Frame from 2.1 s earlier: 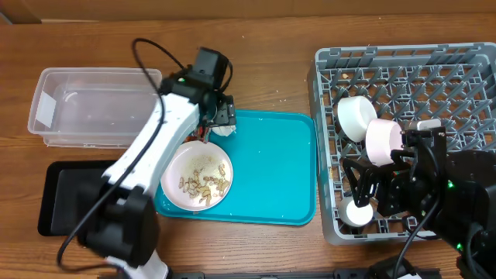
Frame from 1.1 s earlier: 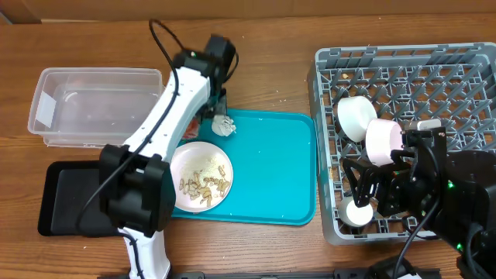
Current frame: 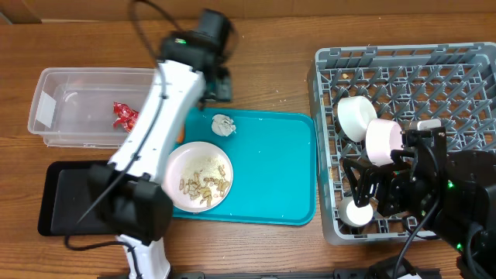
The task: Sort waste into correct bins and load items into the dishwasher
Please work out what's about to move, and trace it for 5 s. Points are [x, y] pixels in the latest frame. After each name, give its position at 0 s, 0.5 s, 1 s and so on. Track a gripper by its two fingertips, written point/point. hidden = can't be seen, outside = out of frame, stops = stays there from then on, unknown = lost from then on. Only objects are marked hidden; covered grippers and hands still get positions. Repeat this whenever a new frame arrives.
crumpled white napkin: [223, 126] hidden hidden [147, 114] [148, 112] [149, 110] [149, 110] hidden hidden [149, 110] [149, 110]
orange carrot: [180, 121] [180, 121] [180, 121] [180, 121] hidden hidden [188, 121] [188, 113] [157, 140] [121, 208] [126, 199]
robot's left gripper: [193, 95]/[219, 94] [224, 126]/[236, 130] [201, 99]/[201, 99] [130, 111]/[155, 103] [185, 96]/[216, 95] [175, 122]/[198, 121] [185, 128]/[194, 128] [185, 119]/[192, 118] [148, 132]/[156, 129] [114, 212]/[122, 202] [128, 217]/[133, 209]

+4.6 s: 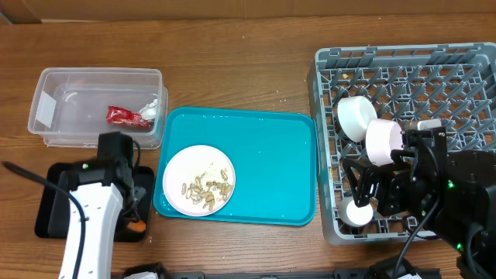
orange carrot: [123, 215] [127, 195] [127, 195] [127, 195] [127, 195] [127, 195] [127, 195] [127, 195] hidden hidden [127, 195]
pale pink plate: [199, 180] [199, 180] [199, 180] [201, 167] [202, 155] [204, 145] [205, 146] [192, 153] [157, 166] [123, 179] [104, 186]
peanut shells and rice: [206, 187] [206, 187] [206, 187] [203, 174] [200, 161] [198, 151] [199, 152] [187, 160] [158, 176] [128, 191] [117, 208]
robot's left gripper: [118, 223]/[125, 214] [128, 202]/[135, 193] [208, 151]/[236, 152] [225, 167]/[238, 170] [228, 156]/[235, 158] [234, 159]/[236, 160] [232, 167]/[232, 167] [234, 158]/[234, 158] [208, 155]/[208, 155] [154, 165]/[154, 165] [131, 164]/[131, 164]

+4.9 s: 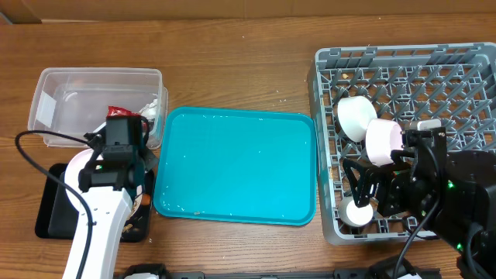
pale pink plate: [104, 186] [103, 188] [103, 191] [112, 184] [108, 189] [91, 191] [80, 185] [70, 179] [75, 180] [82, 177] [90, 177]
robot's left gripper: [132, 163]/[132, 163] [128, 153]/[128, 153] [124, 166]/[124, 166] [133, 162]/[133, 162] [133, 171]/[133, 171] [117, 177]/[117, 177] [112, 178]/[112, 178] [109, 172]/[109, 172] [107, 168]/[107, 168] [114, 172]/[114, 172] [119, 169]/[119, 169]

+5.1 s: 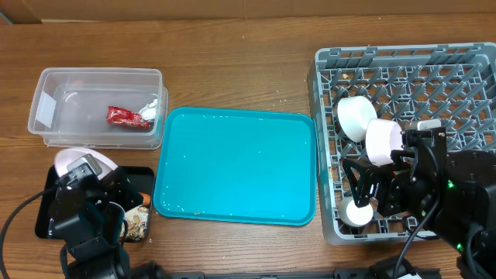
pale pink plate: [91, 177] [95, 172] [103, 173] [108, 177] [108, 176] [113, 170] [125, 159] [149, 100] [258, 71] [307, 72] [329, 79]
robot's left gripper: [120, 169]/[120, 169] [119, 165]/[120, 165] [124, 162]/[124, 162] [128, 173]/[128, 173] [132, 167]/[132, 167] [138, 169]/[138, 169] [145, 164]/[145, 164] [156, 115]/[156, 115] [267, 88]/[267, 88] [321, 80]/[321, 81] [333, 79]/[333, 79]

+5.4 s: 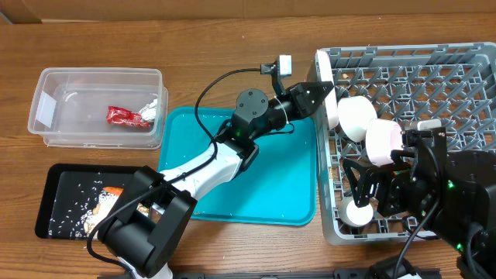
pale pink plate: [326, 89] [330, 108] [332, 99] [328, 102] stops
robot's left gripper: [331, 85]/[332, 85] [322, 91]/[335, 86] [316, 89]/[336, 85] [245, 82]/[272, 74] [157, 114]/[203, 112] [144, 126]/[191, 122] [155, 126]/[199, 124] [165, 133]/[205, 133] [169, 140]/[208, 142] stops
robot's right gripper: [346, 164]/[391, 155] [345, 164]/[391, 155] [346, 164]/[391, 155] [346, 165]/[391, 155] [346, 164]/[391, 155] [346, 164]/[391, 155] [365, 144]/[416, 135] [358, 150]/[402, 145] [344, 165]/[383, 157] [340, 164]/[378, 155] [340, 164]/[378, 155]

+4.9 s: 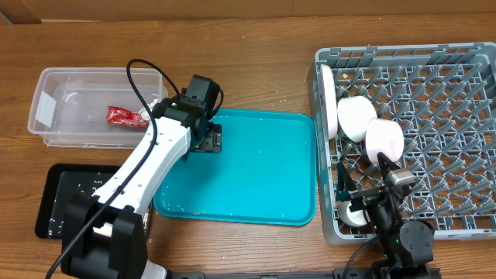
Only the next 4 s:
robot's left gripper: [170, 141]/[208, 143] [179, 138]/[218, 143] [136, 120]/[187, 127] [93, 161]/[144, 152] [117, 175]/[160, 168] [134, 172]/[174, 167] stops

